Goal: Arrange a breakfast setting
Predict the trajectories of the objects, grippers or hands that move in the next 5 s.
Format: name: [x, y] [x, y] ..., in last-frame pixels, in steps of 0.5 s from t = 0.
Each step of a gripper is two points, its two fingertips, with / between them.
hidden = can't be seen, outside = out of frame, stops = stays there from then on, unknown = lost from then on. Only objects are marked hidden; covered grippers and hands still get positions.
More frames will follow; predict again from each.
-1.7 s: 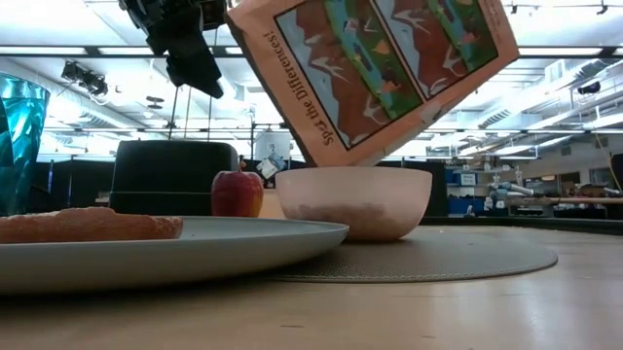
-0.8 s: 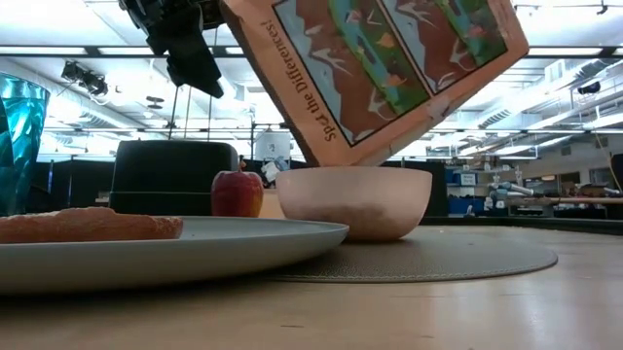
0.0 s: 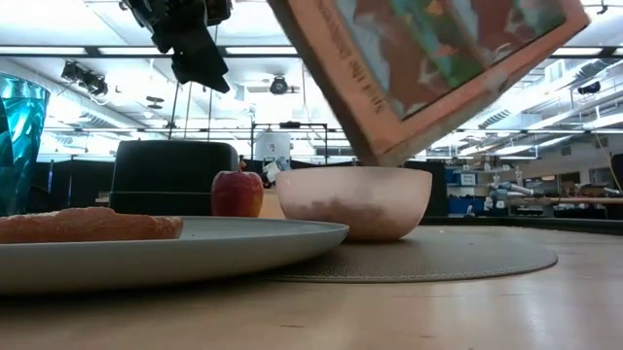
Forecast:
orange Cheerios cereal box: [428, 16] [433, 13] [438, 11] [448, 17] [430, 19] [422, 26] [435, 20] [439, 5] [438, 0] [423, 0] [370, 0]
robot's left gripper: [227, 90]/[224, 72] [227, 89]/[224, 71] [228, 87]/[225, 68] [229, 85]/[226, 66] [226, 13]/outside [222, 5]/outside [222, 9]/outside [211, 14]/outside [223, 10]/outside [261, 11]/outside outside

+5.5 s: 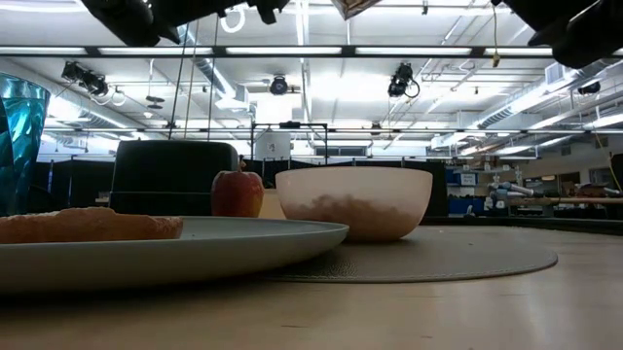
orange Cheerios cereal box: [358, 0] [353, 0] [345, 3] [355, 18] [356, 22] [374, 26] [463, 74] [504, 116] [496, 137] [492, 142] [498, 144]
robot's left gripper: outside outside outside [318, 29]/[318, 29] [319, 29]/[319, 29] [302, 12]/[301, 1] [236, 27]/[227, 9] [219, 22]/outside outside outside outside
robot's right gripper: outside outside outside/[407, 21] outside outside outside [456, 45]/[457, 46] [500, 103]/[501, 103] [479, 127]/[492, 128] [465, 124]/[489, 125] [481, 110]/[504, 109]

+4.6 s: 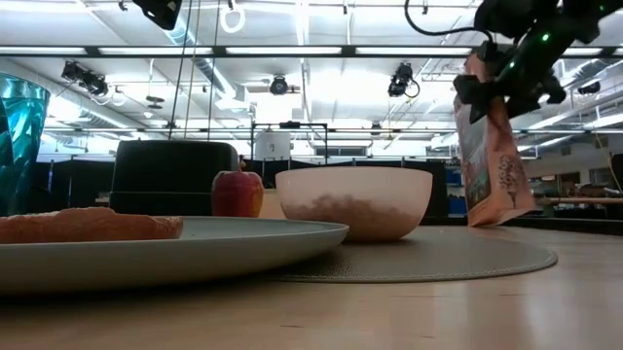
robot's right gripper: [470, 122]/[494, 122] [483, 106]/[507, 104] [482, 80]/[504, 78] [482, 69]/[504, 68] [478, 74]/[505, 73] [475, 50]/[502, 50] [425, 23]/[442, 27] outside outside outside outside

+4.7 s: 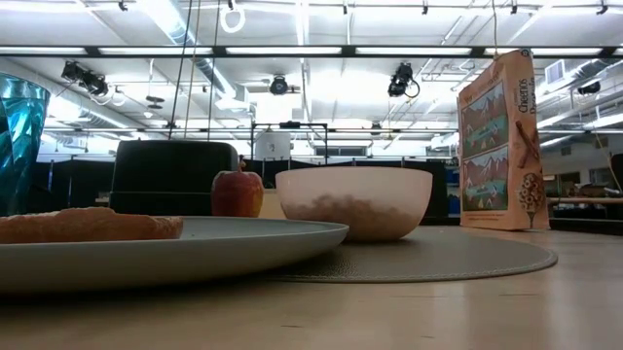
robot's right gripper: outside outside [410, 36]/[387, 38] [402, 25]/[382, 31] [396, 6]/[376, 16] [395, 4]/[375, 15] [399, 0]/[376, 14] outside/[377, 15] outside/[377, 16] [403, 10]/[381, 22] [368, 20]/[373, 18]

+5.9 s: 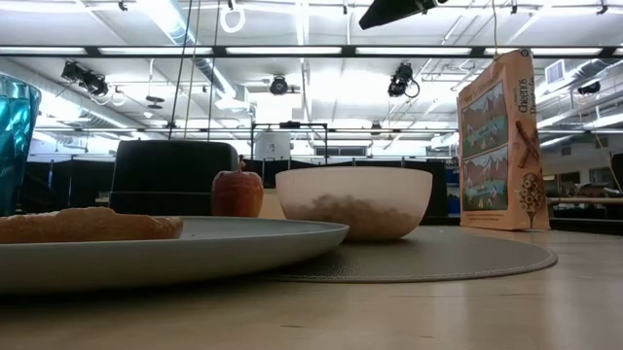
robot's right gripper: [362, 27]/[377, 23] [357, 21]/[372, 22] [354, 17]/[367, 24] [354, 16]/[367, 24] [355, 14]/[365, 29] [358, 6]/[366, 24] stops

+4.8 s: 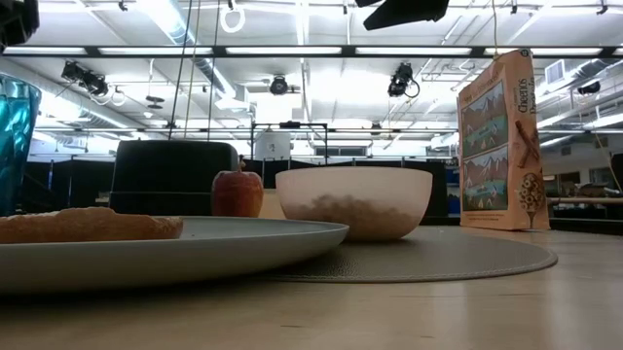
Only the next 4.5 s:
dark spoon: hidden hidden [5, 105] [3, 105] [2, 105] [3, 105] [3, 106] [3, 102] [3, 95] [5, 49]
robot's left gripper: outside outside [19, 46]/outside [48, 54]/outside [49, 58]/outside [58, 64]/outside [52, 75]/outside [47, 74]/outside [46, 66]/outside outside
robot's right gripper: [359, 4]/[366, 27] [359, 4]/[366, 26] [359, 2]/[366, 26] outside/[365, 25] outside/[365, 25] outside/[365, 25] outside/[365, 25] stops

